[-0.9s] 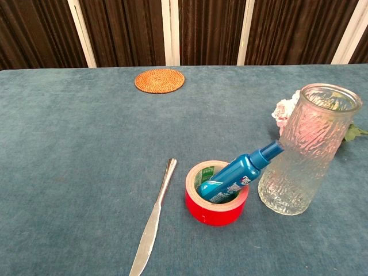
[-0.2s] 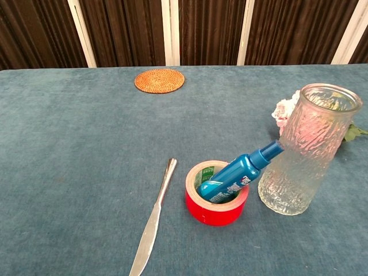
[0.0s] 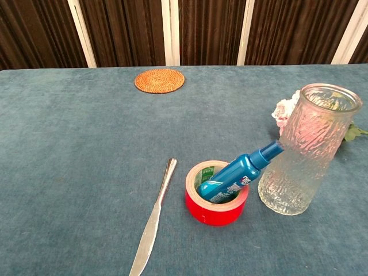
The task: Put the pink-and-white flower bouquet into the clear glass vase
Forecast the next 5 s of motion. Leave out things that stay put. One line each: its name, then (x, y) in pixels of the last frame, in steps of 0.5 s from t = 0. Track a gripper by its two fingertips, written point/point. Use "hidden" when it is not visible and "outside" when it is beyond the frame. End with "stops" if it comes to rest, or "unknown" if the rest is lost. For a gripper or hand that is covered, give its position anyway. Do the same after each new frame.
pink-and-white flower bouquet: (316, 122) (316, 122) (316, 122) (316, 122) (316, 122) (317, 125) (319, 105) (349, 86) (355, 53) (340, 23) (350, 28)
robot gripper: outside outside outside (339, 97)/(362, 144) (322, 106)/(340, 144) (325, 121)/(332, 134) (328, 97)/(335, 109) outside outside outside outside

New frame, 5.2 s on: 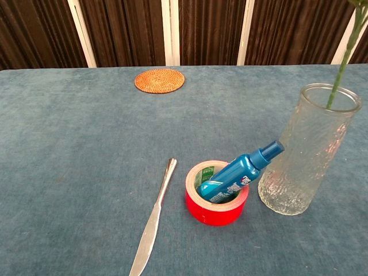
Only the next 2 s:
pink-and-white flower bouquet: (355, 30) (348, 32) (336, 53) (330, 57) (327, 57)

